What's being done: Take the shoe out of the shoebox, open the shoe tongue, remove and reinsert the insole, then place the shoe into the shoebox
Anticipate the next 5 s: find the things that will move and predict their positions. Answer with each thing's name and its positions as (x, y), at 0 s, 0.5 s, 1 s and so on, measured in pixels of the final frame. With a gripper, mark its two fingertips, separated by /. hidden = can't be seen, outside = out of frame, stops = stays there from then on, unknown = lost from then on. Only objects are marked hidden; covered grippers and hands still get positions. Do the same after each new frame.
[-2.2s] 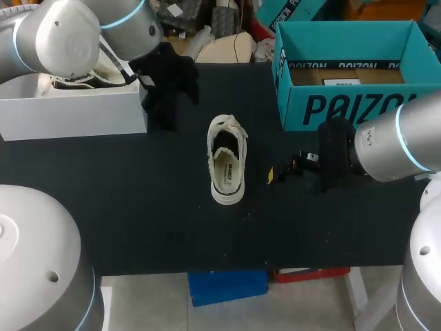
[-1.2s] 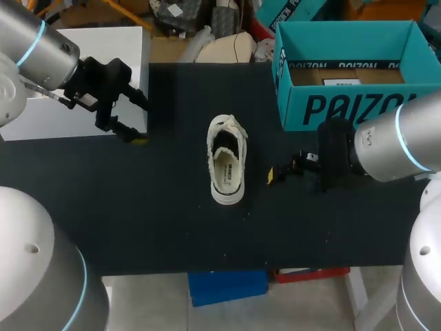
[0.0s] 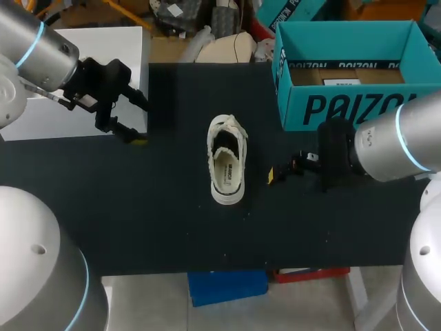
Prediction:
black and white canvas shoe: (227, 159) (227, 159) (227, 159) (227, 159) (227, 159) (227, 159) (227, 159) (229, 158) (236, 151) (262, 130) (287, 108)
robot's right gripper: (271, 179)/(302, 188) (264, 160)/(299, 162) (256, 160)/(292, 160) (257, 147)/(291, 145) (240, 140)/(273, 138) (233, 147)/(256, 145) (239, 155)/(254, 154) (241, 159)/(250, 158) (245, 150)/(246, 150) (272, 120)/(272, 120) (288, 95)/(288, 95)

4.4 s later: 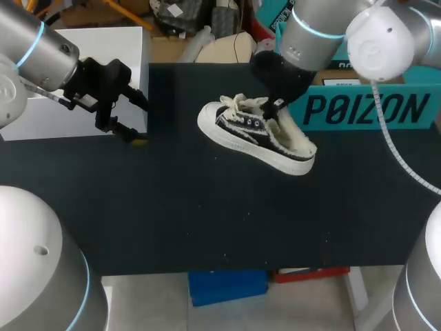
black and white canvas shoe: (257, 134) (282, 112) (306, 94) (337, 69) (360, 49) (366, 44) (360, 55) (354, 67) (352, 78) (351, 87) (350, 92)
robot's right gripper: (265, 129)/(265, 128) (286, 97)/(286, 96) (291, 92)/(291, 91) (338, 56)/(338, 56) (357, 35)/(357, 34) (363, 37)/(363, 37) (358, 43)/(358, 42) (352, 60)/(352, 60) (347, 74)/(347, 73) (345, 85)/(345, 81) (351, 78)/(350, 71)

